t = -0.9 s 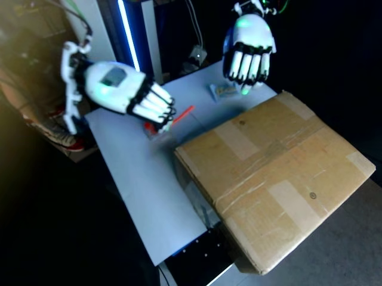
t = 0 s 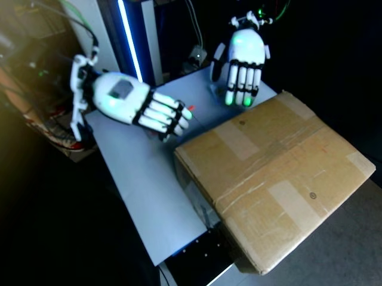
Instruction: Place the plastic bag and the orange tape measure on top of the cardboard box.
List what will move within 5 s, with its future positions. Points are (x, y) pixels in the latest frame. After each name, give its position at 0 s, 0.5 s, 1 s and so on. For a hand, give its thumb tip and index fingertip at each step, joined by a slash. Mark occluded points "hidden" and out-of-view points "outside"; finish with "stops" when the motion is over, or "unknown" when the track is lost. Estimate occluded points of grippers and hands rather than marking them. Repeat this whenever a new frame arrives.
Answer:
orange tape measure: (157, 128) (157, 128) (157, 128) (156, 131) (148, 134) (148, 121) (152, 110) (160, 107) (196, 120) (239, 137) (252, 157)
small blue and white plastic bag: (225, 91) (225, 91) (226, 93) (237, 92) (243, 91) (253, 78) (264, 57) (281, 37) (308, 49) hidden hidden
left robot hand: (161, 116)/(190, 116) (156, 120)/(190, 123) (154, 122)/(184, 127) (154, 124)/(179, 131) (148, 125)/(170, 134) (150, 111)/(172, 117) (155, 100)/(177, 107) (163, 97)/(188, 103) (200, 107)/(230, 115) (242, 123)/(275, 132) (257, 131)/(292, 150)
right robot hand: (214, 79)/(229, 103) (216, 85)/(229, 109) (219, 87)/(228, 112) (228, 92)/(236, 111) (233, 94)/(240, 108) (242, 82)/(249, 90) (249, 60)/(252, 65) (268, 45)/(273, 48) (287, 56)/(293, 64) (305, 93)/(316, 107) (292, 122)/(319, 137)

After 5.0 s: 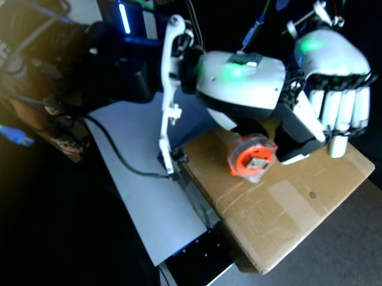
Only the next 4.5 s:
orange tape measure: (252, 157) (243, 150) (224, 153) stops
left robot hand: (257, 131)/(292, 150) (252, 127)/(285, 145) (257, 108)/(315, 136) (263, 80)/(352, 77) (227, 29)/(263, 0) outside (129, 18)/(82, 17) (122, 7)/(90, 2) (121, 9)/(91, 12) (122, 9)/(93, 14)
right robot hand: (292, 122)/(319, 137) (286, 124)/(312, 148) (279, 121)/(321, 151) (298, 80)/(337, 92) outside outside outside outside outside outside

